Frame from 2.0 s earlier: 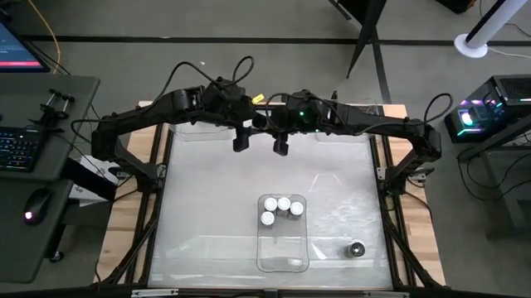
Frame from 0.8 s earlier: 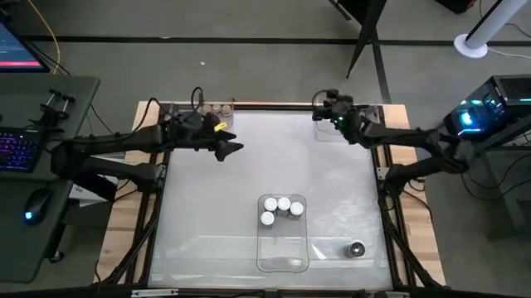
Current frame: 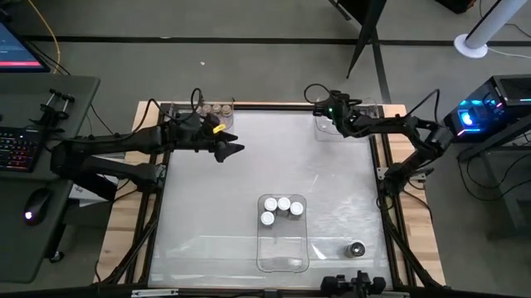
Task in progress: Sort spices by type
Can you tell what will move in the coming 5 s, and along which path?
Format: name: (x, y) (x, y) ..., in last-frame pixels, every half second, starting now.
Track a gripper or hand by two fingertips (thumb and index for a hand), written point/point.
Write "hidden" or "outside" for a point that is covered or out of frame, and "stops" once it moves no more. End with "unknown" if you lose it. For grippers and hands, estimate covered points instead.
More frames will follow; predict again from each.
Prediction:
robot's right gripper: (327, 102)/(335, 103) (324, 105)/(335, 106) (325, 103)/(337, 103) (323, 104)/(334, 103) (332, 182)/(337, 182) (362, 225)/(372, 217) (354, 251)/(363, 241) stops

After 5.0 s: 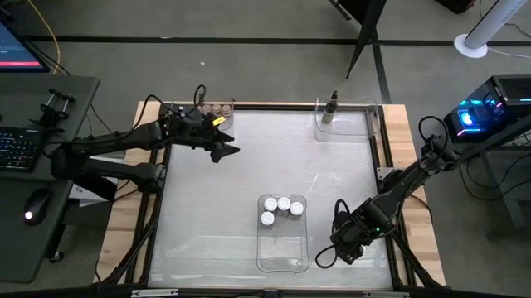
black-capped spice jar: (355, 250) (355, 250) (355, 250) (355, 250) hidden hidden hidden (329, 112) (329, 112) (325, 115) (323, 112)
robot's left gripper: (234, 139)/(239, 149) (234, 141)/(239, 150) (234, 140)/(239, 150) (234, 140)/(239, 150) (233, 141)/(239, 150) (233, 140)/(239, 150) (234, 140)/(239, 150) (234, 140)/(239, 149) (234, 142)/(240, 149) (235, 152)/(240, 160) (234, 154)/(240, 161)
robot's right gripper: (352, 255)/(361, 243) (350, 250)/(359, 239) (352, 251)/(361, 237) (345, 257)/(357, 241) (349, 258)/(361, 242) (352, 259)/(362, 245) (355, 251)/(361, 241) (341, 139)/(351, 133) (343, 114)/(352, 110) (336, 117)/(344, 112) (333, 116)/(342, 112)

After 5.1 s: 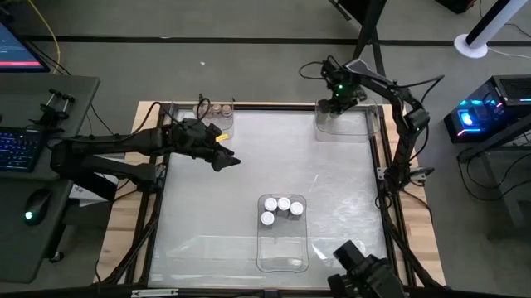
robot's left gripper: (234, 154)/(240, 161) (234, 154)/(240, 161) (234, 154)/(240, 161) (234, 156)/(240, 164) (234, 156)/(240, 164) (233, 155)/(236, 166) (215, 146)/(216, 150) (214, 154)/(214, 154) stops
robot's right gripper: (333, 115)/(343, 112) (328, 113)/(340, 110) (329, 96)/(341, 92) (336, 119)/(337, 118) (335, 116)/(335, 116) (334, 115)/(334, 115) (335, 117)/(335, 117) (340, 140)/(340, 140) (308, 156)/(308, 156) (327, 185)/(327, 185) (325, 175)/(325, 175)

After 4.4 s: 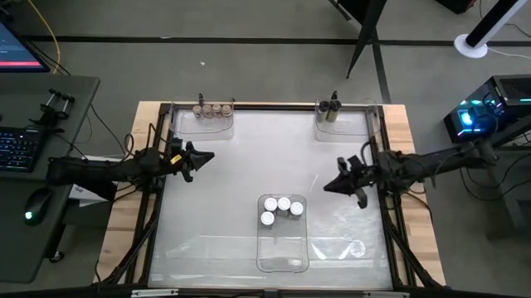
human hand: outside outside outside outside outside outside outside (6, 249)/(17, 237) (16, 212)/(33, 190) stops
robot's left gripper: (215, 155)/(215, 155) (215, 155)/(215, 155) (215, 155)/(215, 155) (215, 155)/(215, 156) (205, 150)/(205, 150) (208, 156)/(208, 156) stops
robot's right gripper: (322, 189)/(322, 189) (324, 175)/(324, 175) (324, 180)/(324, 180) (328, 182)/(328, 182) (337, 173)/(337, 173) stops

